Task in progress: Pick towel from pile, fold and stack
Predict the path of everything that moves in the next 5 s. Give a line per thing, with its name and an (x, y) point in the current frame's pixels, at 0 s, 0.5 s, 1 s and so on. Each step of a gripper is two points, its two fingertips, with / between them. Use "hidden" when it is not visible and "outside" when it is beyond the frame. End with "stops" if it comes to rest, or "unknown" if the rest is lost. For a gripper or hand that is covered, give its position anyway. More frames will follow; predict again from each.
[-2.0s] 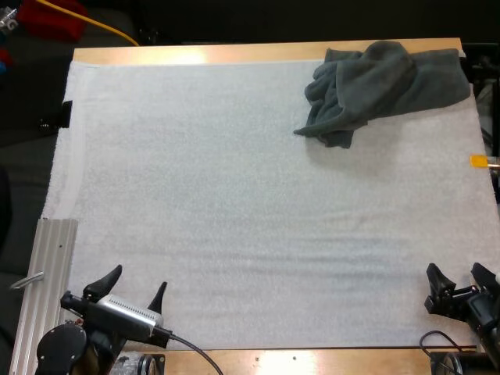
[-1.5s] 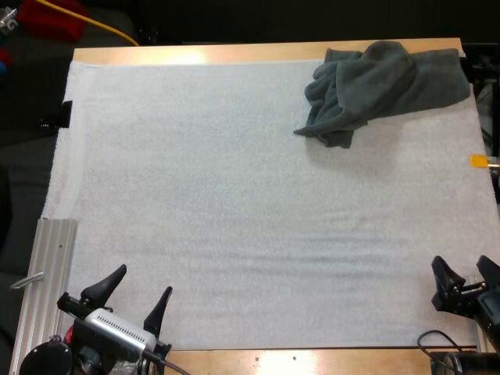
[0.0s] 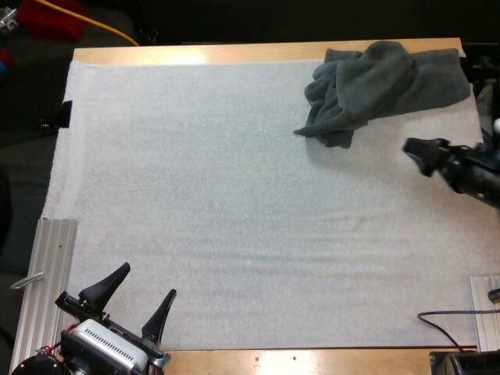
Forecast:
dark gray towel: (357, 87) (357, 87) (357, 87) (357, 87) (357, 87) (357, 88) (357, 88) (357, 89) (342, 100) (319, 119) (296, 137)
robot's right gripper: (406, 147)/(443, 145) (364, 135)/(403, 134) (354, 126)/(393, 127) (342, 118)/(378, 122) (332, 110)/(365, 117) (330, 99)/(362, 107) (336, 103)/(358, 109) (347, 104)/(349, 105) (347, 74)/(348, 74) (341, 45)/(343, 44) (295, 87)/(297, 86)

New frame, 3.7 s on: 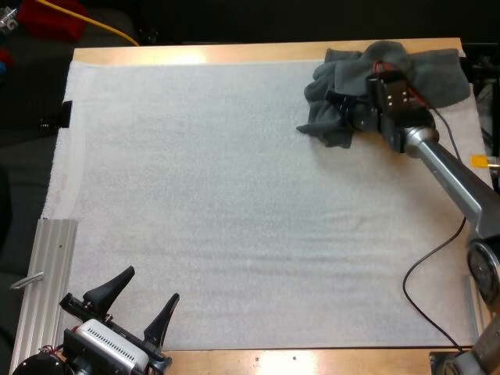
dark gray towel: (356, 89) (333, 107) (310, 126) (290, 151) (284, 189) (270, 223) (263, 239) stops
robot's right gripper: (345, 101)/(347, 101) (344, 57)/(346, 57) (325, 60)/(326, 59) (283, 107)/(285, 106) (256, 165)/(260, 161) (236, 227)/(259, 198) (251, 231)/(276, 198) (261, 229)/(287, 197) (262, 222)/(283, 191) (293, 197)/(321, 176) (318, 202)/(347, 189)

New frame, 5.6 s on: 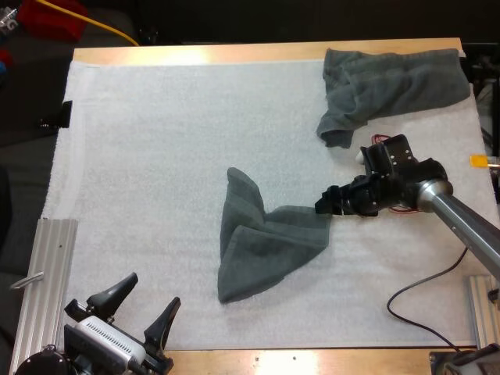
dark gray towel: (263, 239) (263, 239) (263, 239) (263, 239) (270, 237) (292, 230) (296, 230) stops
robot's left gripper: (138, 282)/(175, 302) (139, 284)/(175, 303) (139, 284)/(176, 304) (139, 284)/(176, 304) (139, 284)/(176, 304) (150, 259)/(184, 270) (181, 218)/(209, 229) (202, 172)/(229, 179) (231, 154)/(258, 158) (250, 148)/(275, 149) (264, 164)/(289, 165)
robot's right gripper: (321, 207)/(346, 199) (314, 210)/(337, 205) (308, 213)/(328, 211) (320, 212)/(329, 211) (333, 209)/(334, 208) (377, 205)/(379, 204) (379, 208)/(381, 207) stops

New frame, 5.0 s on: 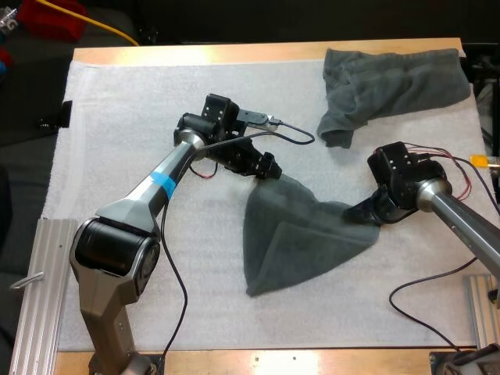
dark gray towel: (297, 231) (298, 232) (298, 232) (296, 228) (288, 181) (291, 155) (292, 171) (291, 223) (288, 254) (283, 263) (278, 252)
robot's left gripper: (264, 164)/(289, 165) (269, 174)/(295, 176) (274, 181)/(292, 184) (280, 179)/(281, 179) (260, 129)/(261, 129) (248, 110)/(248, 110) (237, 132)/(237, 132) (236, 191)/(237, 191) (214, 241)/(215, 241) (216, 245)/(216, 245) (225, 218)/(225, 218)
robot's right gripper: (380, 211)/(382, 210) (381, 215)/(383, 214) (382, 216)/(384, 215) (379, 217)/(381, 216) (375, 170)/(377, 169) (381, 139)/(383, 137) (384, 150)/(386, 149) (383, 196)/(385, 194) (368, 232)/(370, 230) (349, 224)/(351, 221) (341, 194)/(343, 192)

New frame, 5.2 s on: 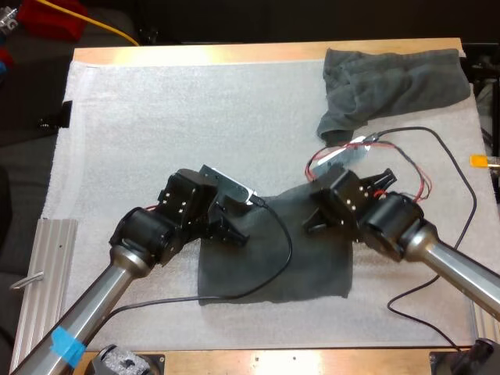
dark gray towel: (277, 247) (273, 237) stops
robot's left gripper: (229, 206)/(230, 206) (231, 181)/(231, 181) (227, 175)/(228, 175) (208, 179)/(235, 185) (198, 172)/(232, 180) (188, 190)/(224, 195) (172, 228)/(209, 232) (166, 276)/(202, 279) (168, 295)/(204, 299) (175, 300)/(209, 303) (180, 302)/(214, 304)
robot's right gripper: (340, 182)/(342, 180) (338, 168)/(339, 166) (327, 173)/(329, 171) (327, 185)/(340, 172) (335, 173)/(363, 147) (341, 186)/(376, 161) (348, 210)/(388, 186) (344, 254)/(383, 228) (348, 273)/(389, 250) (343, 289)/(381, 269) (337, 285)/(373, 273)

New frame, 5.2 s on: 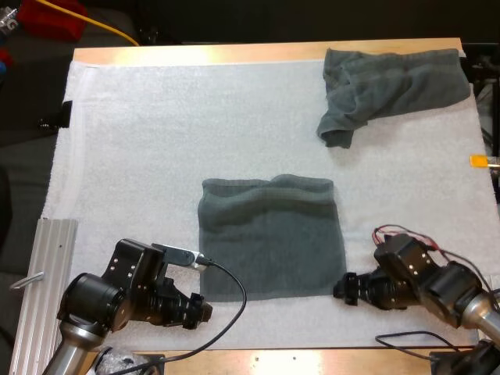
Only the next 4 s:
robot's left gripper: (181, 302)/(214, 304) (183, 305)/(216, 306) (183, 306)/(216, 307) (189, 292)/(221, 293) (191, 284)/(222, 283) (200, 291)/(231, 287) (208, 293)/(238, 287) (218, 289)/(229, 287) (223, 282)/(224, 282)
robot's right gripper: (337, 293)/(371, 285) (324, 282)/(354, 287) (323, 275)/(345, 281) (340, 282)/(341, 282) (341, 283)/(341, 283) (340, 283)/(341, 283) (340, 284)/(340, 284) (339, 284)/(340, 284) (332, 274)/(333, 274)

